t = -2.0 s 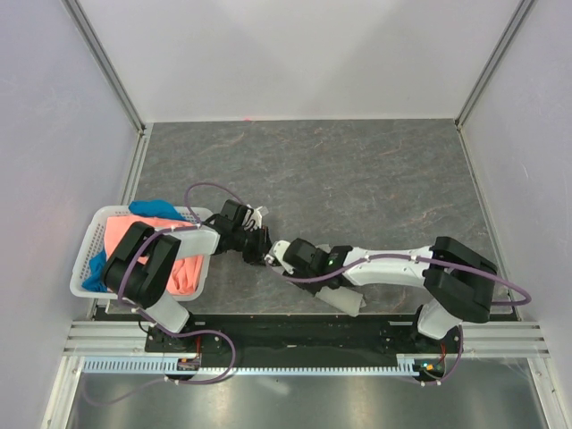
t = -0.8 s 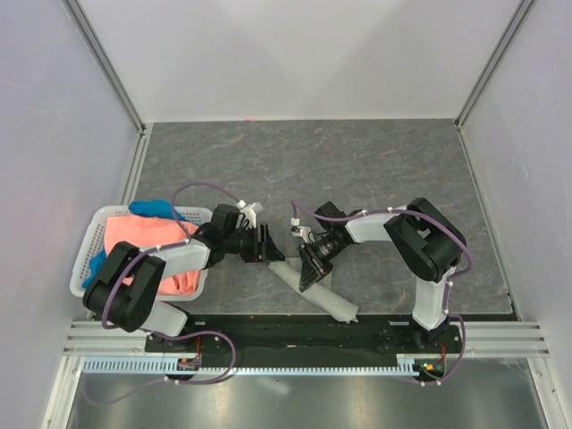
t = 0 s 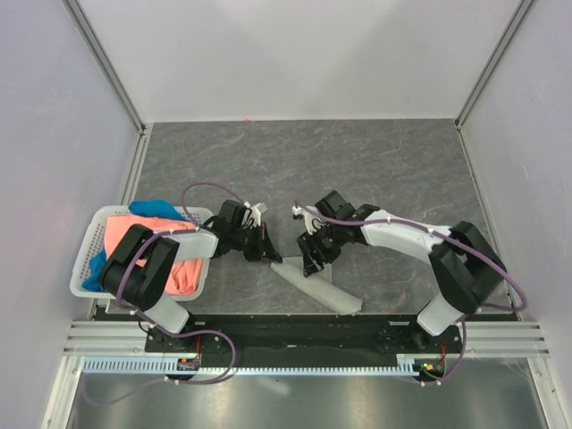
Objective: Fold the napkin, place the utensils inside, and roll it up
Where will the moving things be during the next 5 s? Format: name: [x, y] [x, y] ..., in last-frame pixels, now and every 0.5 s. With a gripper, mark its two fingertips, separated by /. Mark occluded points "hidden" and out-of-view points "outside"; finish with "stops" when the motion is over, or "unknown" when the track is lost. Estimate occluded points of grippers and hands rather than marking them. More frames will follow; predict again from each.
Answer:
robot's left gripper: [281, 260]/[281, 260] [282, 260]/[282, 260] [279, 261]/[285, 259] [268, 262]/[280, 260] [271, 265]/[276, 264] [277, 264]/[277, 264] [277, 264]/[277, 264] [270, 260]/[281, 259] [265, 259]/[277, 257] [267, 263]/[276, 263] [276, 263]/[276, 263]
robot's right gripper: [305, 275]/[314, 267] [298, 286]/[308, 268] [301, 289]/[305, 280] [296, 289]/[298, 285] [295, 290]/[297, 287] [294, 280]/[305, 265] [291, 294]/[301, 276] [296, 285]/[299, 279] [294, 284]/[297, 280] stops

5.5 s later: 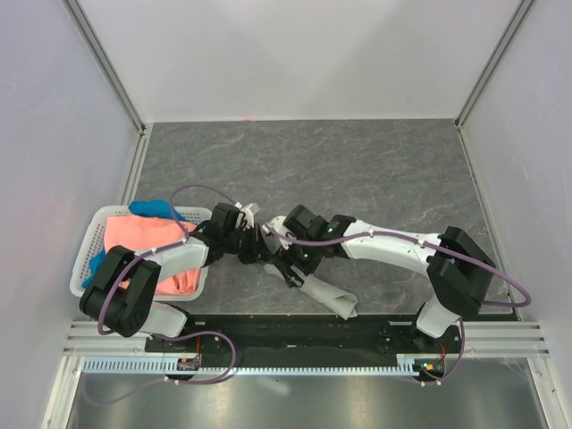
grey rolled napkin: [314, 289] [314, 289] [311, 288] [314, 283] [313, 284] [314, 284] [316, 282] [316, 282] [315, 282] [323, 271] [340, 239]
robot's left gripper: [276, 260]/[276, 260] [275, 262]/[275, 262] [267, 258]/[280, 254] [267, 256]/[279, 254] [272, 251]/[282, 250] [279, 257]/[279, 257] [279, 255]/[279, 255] [280, 254]/[280, 254] [275, 255]/[285, 251] [266, 227]/[282, 221] [266, 206]/[283, 204]
robot's right gripper: [290, 283]/[303, 265] [296, 297]/[307, 277] [303, 290]/[307, 284] [308, 285]/[311, 281] [306, 286]/[308, 285] [303, 284]/[308, 281] [297, 276]/[311, 256] [298, 291]/[310, 266] [302, 286]/[309, 274] [312, 266]/[320, 260] [337, 215]/[346, 213]

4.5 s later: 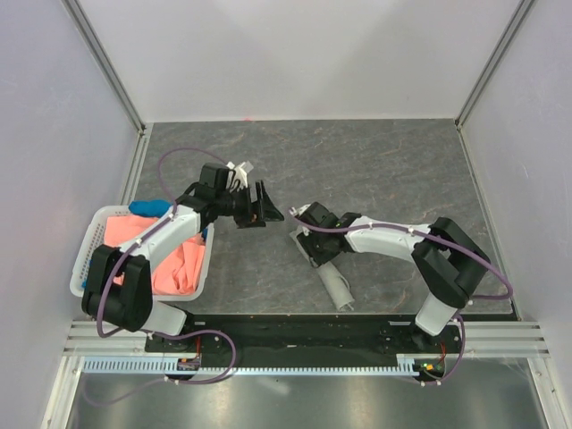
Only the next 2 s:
grey rolled napkin: [324, 270] [341, 238] [358, 205] stops
robot's left gripper: [266, 224]/[283, 218] [265, 206]/[282, 204] [253, 197]/[271, 199] [214, 187]/[241, 191] [202, 194]/[231, 196]
robot's right gripper: [314, 264]/[322, 258] [339, 212]/[348, 210] [346, 201]/[369, 196] [354, 167]/[382, 162] [367, 204]/[395, 200]

